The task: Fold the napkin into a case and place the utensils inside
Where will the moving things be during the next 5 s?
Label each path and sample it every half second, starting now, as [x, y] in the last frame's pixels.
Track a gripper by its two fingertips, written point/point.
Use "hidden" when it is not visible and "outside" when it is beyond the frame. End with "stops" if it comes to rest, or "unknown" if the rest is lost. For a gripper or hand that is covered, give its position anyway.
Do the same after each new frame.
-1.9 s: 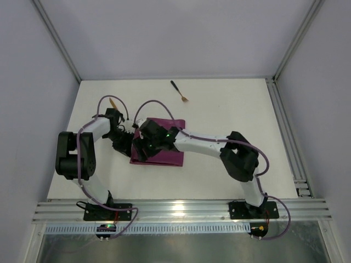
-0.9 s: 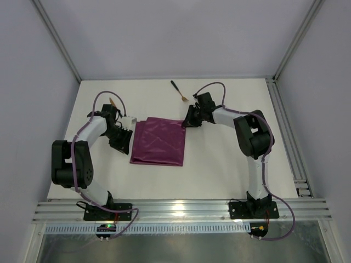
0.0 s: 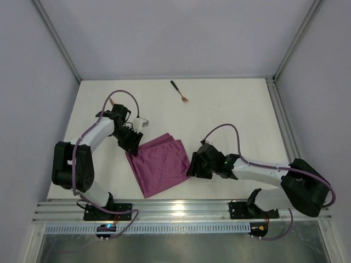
robot's left gripper: [133, 153]/[137, 155] [133, 150]/[137, 153] [133, 151]/[135, 153] [133, 153]/[133, 154] [131, 150]/[131, 150] [127, 154]/[127, 154] [127, 154]/[127, 154] [126, 154]/[126, 154] [122, 153]/[122, 153] [122, 153]/[123, 154] [121, 150]/[124, 152]
robot's right gripper: [187, 173]/[196, 175] [184, 137]/[189, 137] [179, 141]/[184, 140] [179, 142]/[179, 142] [173, 136]/[173, 136] [168, 132]/[172, 131] [160, 132]/[164, 130] [162, 132]/[162, 132] [162, 132]/[162, 132] [162, 132]/[164, 131] [166, 131]/[169, 130]

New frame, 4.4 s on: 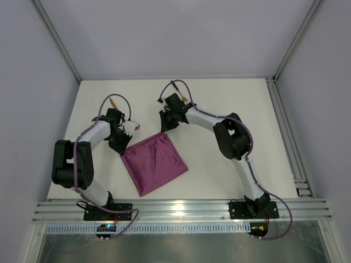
magenta cloth napkin: [154, 163] [154, 163] [154, 163] [154, 163] [154, 162] [154, 162] [153, 161] [152, 159] [151, 156] stops
robot's left gripper: [122, 154]/[123, 154] [121, 150]/[124, 151] [122, 152]/[123, 153] [124, 152]/[124, 152] [123, 150]/[123, 150] [123, 150]/[123, 150] [123, 149]/[123, 149] [121, 147]/[121, 147] [121, 146]/[121, 146] stops
robot's right gripper: [162, 132]/[163, 132] [165, 130]/[168, 129] [167, 134]/[169, 134] [167, 135]/[167, 135] [166, 135]/[170, 133] [167, 138]/[169, 137] [168, 135]/[168, 135] [167, 132]/[167, 132] [163, 127]/[163, 127] [162, 128]/[162, 128] [147, 153]/[147, 153]

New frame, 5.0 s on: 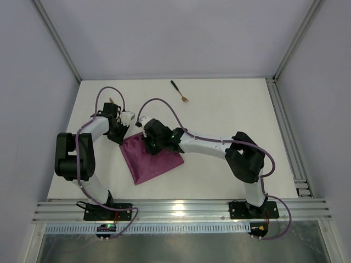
robot's left gripper: [122, 144]/[122, 144] [122, 143]/[122, 143] [122, 143]/[122, 143] [121, 142]/[123, 143] [117, 134]/[122, 136] [121, 137]/[126, 140] [121, 142]/[124, 144] stops
robot's right gripper: [148, 151]/[148, 151] [140, 172]/[140, 172] [139, 178]/[139, 178] [141, 180]/[141, 180] [140, 179]/[140, 179] [141, 181]/[141, 181] [141, 182]/[141, 182] [140, 176]/[144, 171] [174, 154]/[178, 152] [180, 157]/[185, 156] [181, 159]/[181, 159]

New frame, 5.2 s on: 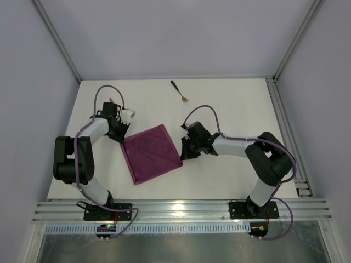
robot's left gripper: [123, 141]/[123, 141] [124, 140]/[124, 140] [125, 137]/[128, 138] [128, 141]/[131, 142] [128, 143]/[129, 143] [128, 141]/[128, 141] [128, 140]/[128, 140] [125, 134]/[131, 137] [140, 172]/[141, 180] [141, 172]/[142, 178] [141, 175]/[141, 179]
robot's right gripper: [181, 159]/[181, 159] [183, 161]/[183, 161] [184, 162]/[184, 162] [183, 162]/[183, 162] [183, 162]/[183, 162] [183, 162]/[183, 162] [184, 163]/[184, 163] [185, 160]/[187, 160] [186, 157]/[189, 156] [189, 161]/[192, 161] [189, 161]/[192, 160]

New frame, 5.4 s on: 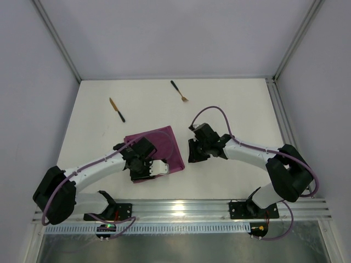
robot's left gripper: [141, 174]/[141, 180] [140, 176]/[140, 176] [135, 178]/[135, 178] [133, 180]/[133, 180] [133, 181]/[133, 181] [131, 181]/[131, 182] [133, 171]/[132, 182] [132, 175]/[129, 187] [130, 178]/[130, 180] [134, 175]/[134, 175] [135, 171]/[135, 171]
robot's right gripper: [189, 161]/[192, 160] [189, 161]/[192, 160] [182, 160]/[186, 159] [178, 168]/[186, 166] [173, 169]/[181, 168] [173, 170]/[179, 170] [173, 170]/[180, 170] [174, 170]/[181, 170] [175, 170]/[181, 170] [179, 163]/[187, 160] [183, 178]/[189, 165]

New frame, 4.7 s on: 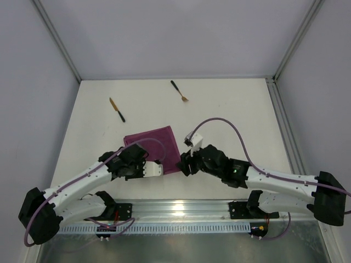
magenta cloth napkin: [153, 152] [155, 152] [155, 153] [155, 153] [155, 154] [155, 154] [152, 155] [137, 156] [121, 156] [124, 157] [135, 157]
robot's left gripper: [136, 172]/[136, 172] [135, 171]/[135, 171] [137, 171]/[137, 171] [136, 173]/[136, 173] [135, 175]/[135, 175] [135, 173]/[135, 173] [132, 164]/[132, 164] [123, 151]/[123, 151] [106, 135]/[106, 135] [90, 120]/[90, 120] [139, 121]/[139, 121]
robot's right gripper: [177, 164]/[184, 157] [176, 183]/[181, 169] [159, 182]/[163, 167] [157, 177]/[159, 165] [169, 169]/[171, 164] [175, 167]/[175, 167] [172, 165]/[172, 165] [164, 163]/[164, 163] [141, 165]/[141, 165] [111, 166]/[111, 166] [149, 161]/[149, 161]

